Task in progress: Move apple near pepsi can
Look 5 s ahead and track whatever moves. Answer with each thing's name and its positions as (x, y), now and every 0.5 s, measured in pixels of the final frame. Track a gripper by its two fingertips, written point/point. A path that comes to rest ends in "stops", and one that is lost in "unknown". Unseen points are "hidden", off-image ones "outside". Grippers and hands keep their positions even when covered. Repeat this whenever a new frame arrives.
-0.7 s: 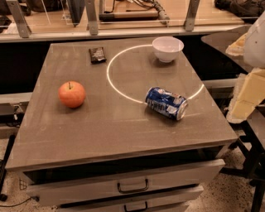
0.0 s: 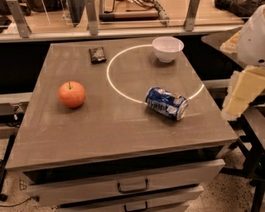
red apple: (72, 94) (72, 94) (72, 94) (72, 94) (72, 94) (72, 94) (72, 94) (72, 94) (72, 94) (73, 95) (81, 87)
robot gripper with yellow fingers: (227, 117)/(222, 49) (197, 111)/(189, 46) (167, 106)/(156, 44) (141, 103)/(129, 45) (122, 106)/(114, 53) (95, 107)/(88, 58) (83, 110)/(77, 63) (79, 113)/(74, 70) (77, 115)/(74, 81) (80, 108)/(77, 85) (88, 101)/(84, 77)

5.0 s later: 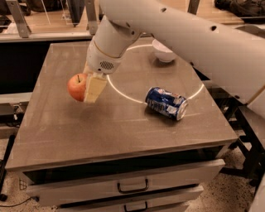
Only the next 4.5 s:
red apple: (81, 87) (88, 85) (104, 79) (125, 80) (135, 81) (138, 81) stops
robot gripper with yellow fingers: (88, 101)/(84, 77) (94, 98)/(91, 74) (109, 91)/(106, 68) (129, 92)/(128, 70) (138, 93)/(138, 72) (139, 94)/(141, 72) (137, 96)/(141, 69) (137, 98)/(146, 56) (145, 88)/(157, 44) (186, 67)/(208, 11)

